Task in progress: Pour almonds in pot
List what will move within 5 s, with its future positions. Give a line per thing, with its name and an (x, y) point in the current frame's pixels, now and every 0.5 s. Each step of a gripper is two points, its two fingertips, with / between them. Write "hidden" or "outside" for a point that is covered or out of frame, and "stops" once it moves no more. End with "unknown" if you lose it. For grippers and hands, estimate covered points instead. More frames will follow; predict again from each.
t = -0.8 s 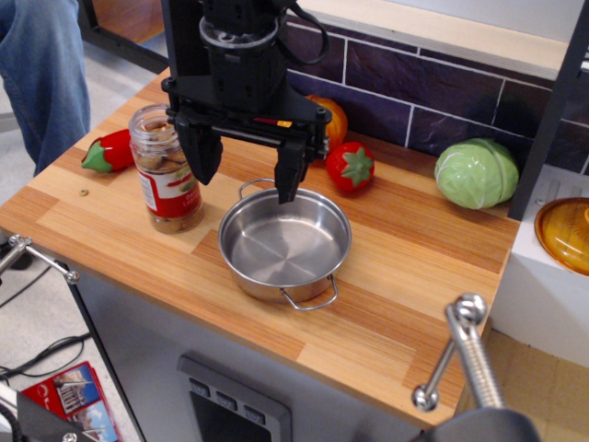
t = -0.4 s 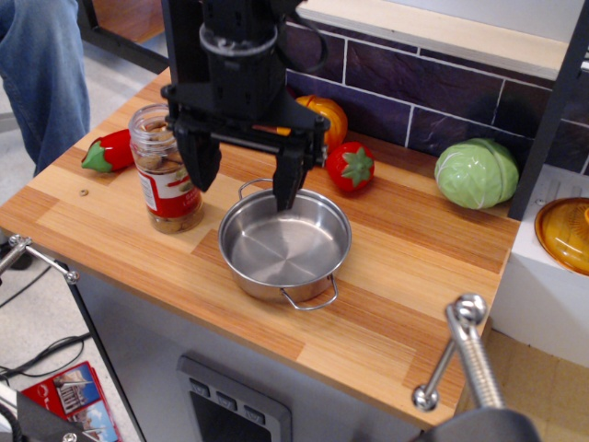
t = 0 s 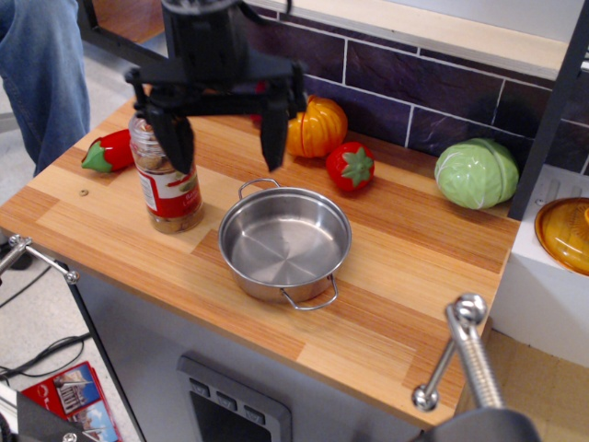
clear jar with red label: (168, 171) (168, 171) (168, 171) (168, 171) (168, 171) (184, 178) (211, 190) (208, 181) (196, 133) (228, 105) (267, 125)
steel pot with two handles: (285, 244) (285, 244) (285, 244) (285, 244) (285, 244) (290, 246) (297, 249) stops
almonds: (168, 182) (168, 182) (168, 182) (168, 182) (168, 182) (185, 189) (212, 201) (209, 192) (194, 142) (224, 110) (269, 129)
black robot gripper: (184, 172)/(273, 170) (125, 126)/(216, 105) (100, 111)/(178, 82) (84, 107)/(151, 71) (101, 147)/(163, 106) (136, 182)/(197, 143) (180, 214)/(246, 182) (180, 209)/(242, 177) (169, 161)/(224, 130) (206, 136)/(240, 102) (243, 155)/(266, 117)

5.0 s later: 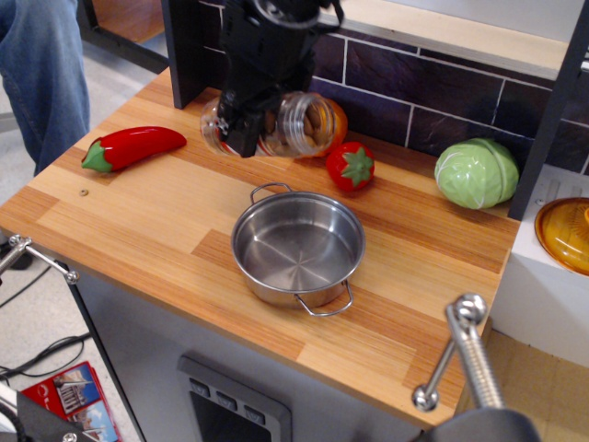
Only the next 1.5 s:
almonds: (269, 129) (279, 169) (290, 208) (301, 248)
black robot gripper: (243, 155)/(266, 117) (249, 156)/(271, 118) (254, 156)/(275, 120) (260, 157)/(280, 121)

